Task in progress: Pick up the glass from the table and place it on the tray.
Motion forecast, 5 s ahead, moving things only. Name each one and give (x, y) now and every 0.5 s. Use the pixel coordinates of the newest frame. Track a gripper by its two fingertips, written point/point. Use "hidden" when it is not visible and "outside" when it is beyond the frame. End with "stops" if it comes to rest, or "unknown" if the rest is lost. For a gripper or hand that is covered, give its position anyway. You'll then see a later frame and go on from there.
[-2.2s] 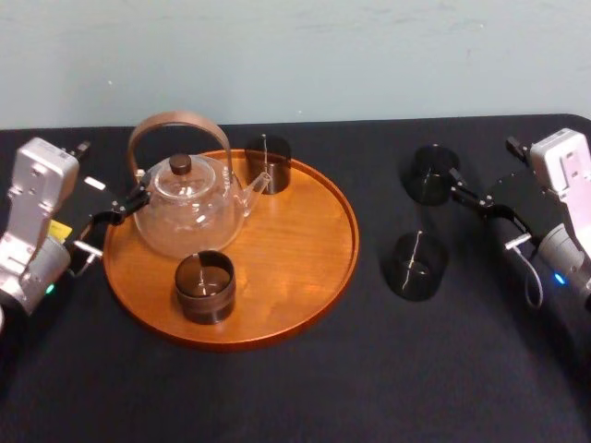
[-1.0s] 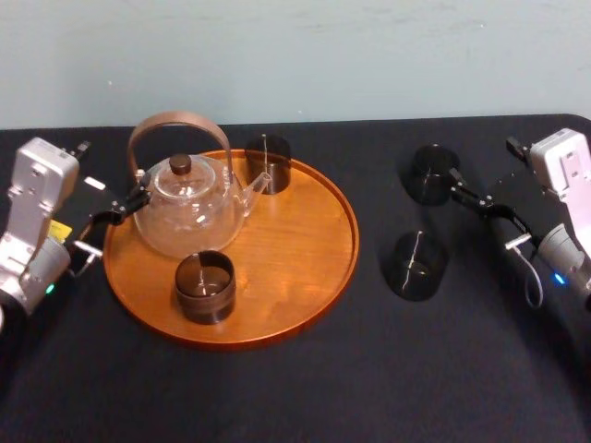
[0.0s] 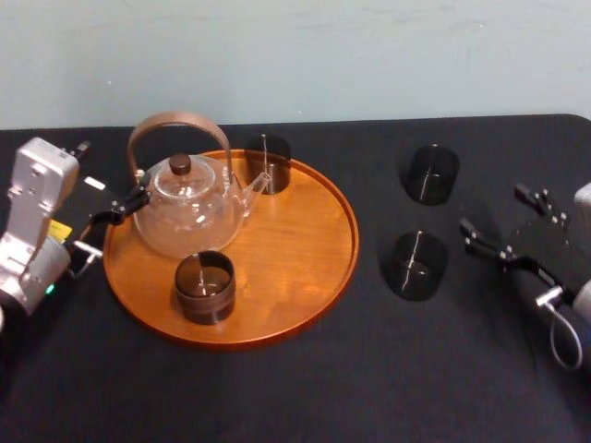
smoky glass cup: (417, 266) (417, 266) (417, 266) (417, 266) (417, 265) (414, 261) (412, 258) (406, 247) (375, 226) (331, 223) (305, 235)
robot's right gripper: (466, 228)/(516, 198) (447, 281)/(495, 249) (419, 297)/(463, 264) (408, 297)/(451, 266) (400, 287)/(442, 256) (388, 274)/(428, 245) (391, 272)/(428, 246) (386, 266)/(423, 238) (354, 239)/(390, 207) (303, 241)/(339, 206) (280, 256)/(314, 220)

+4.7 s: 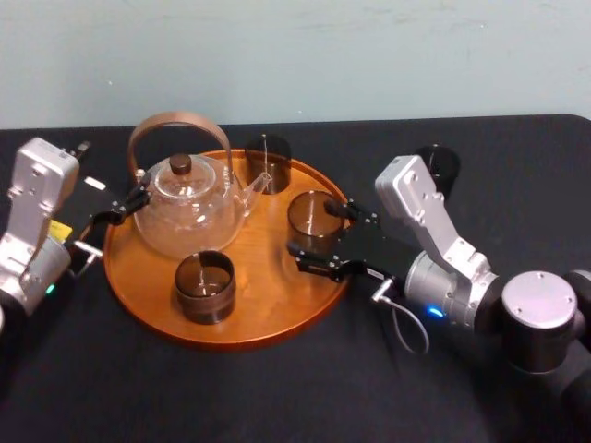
smoky glass cup: (316, 227) (298, 240) (289, 250) (284, 258) (281, 260) stops
robot's right gripper: (291, 246)/(326, 211) (275, 260)/(309, 224) (267, 270)/(300, 234) (262, 277)/(294, 242) (260, 280)/(291, 244) (259, 281)/(294, 243) (263, 282)/(298, 243) (292, 299)/(327, 260) (352, 287)/(389, 252) (400, 256)/(442, 228) (428, 240)/(472, 217)

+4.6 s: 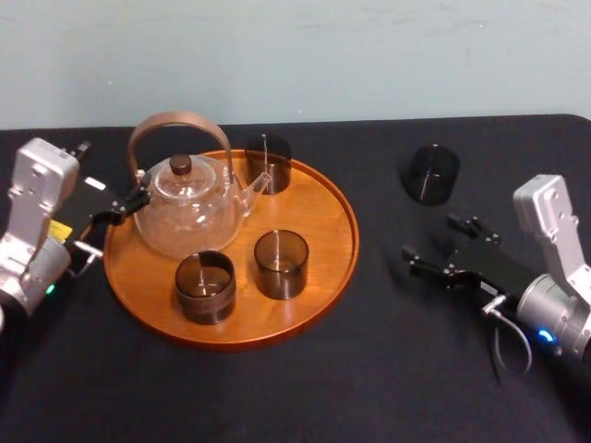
robot's right gripper: (408, 251)/(450, 224) (433, 238)/(476, 216) (447, 222)/(492, 203) (445, 204)/(489, 187) (432, 188)/(475, 172) (423, 186)/(465, 171) (414, 179)/(455, 164) stops

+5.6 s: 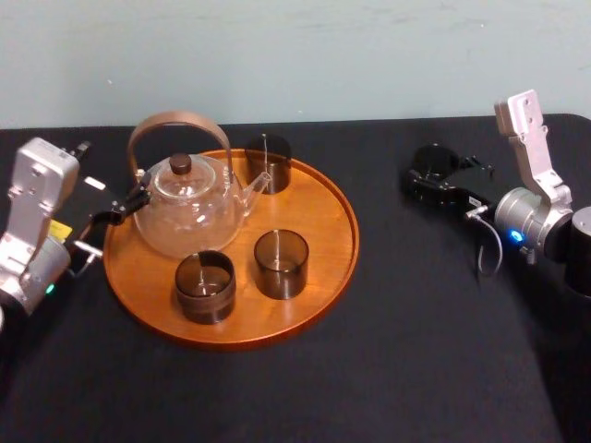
smoky glass cup: (432, 174) (433, 174) (435, 174) (432, 168) (429, 162) (416, 159) (394, 163) (365, 166) (343, 170) (328, 177) (321, 184)
robot's right gripper: (415, 177)/(452, 164) (415, 177)/(452, 164) (416, 177)/(453, 164) (417, 172)/(454, 158) (409, 166)/(448, 150) (397, 165)/(435, 147) (376, 170)/(413, 150) (345, 175)/(380, 153) (322, 177)/(357, 155) (309, 186)/(343, 163) (298, 193)/(331, 170)

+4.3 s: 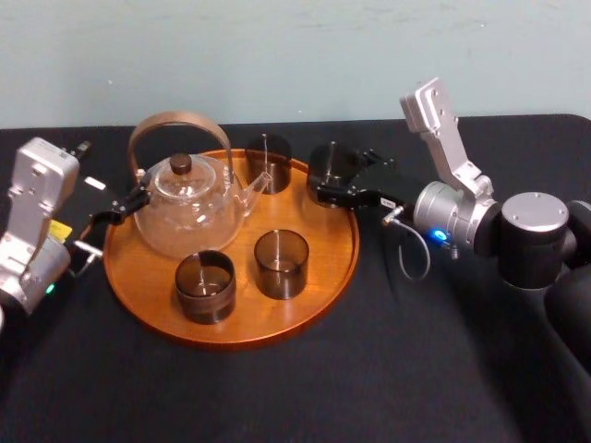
smoky glass cup: (331, 174) (324, 181) (316, 188) (312, 193) (311, 197) (311, 201) stops
robot's right gripper: (314, 183)/(348, 160) (302, 191)/(336, 167) (295, 196)/(328, 172) (295, 201)/(328, 178) (295, 204)/(327, 181) (294, 205)/(330, 179) (296, 206)/(332, 182) (305, 219)/(341, 195) (328, 229)/(365, 203) (394, 195)/(437, 172) (433, 167)/(479, 150)

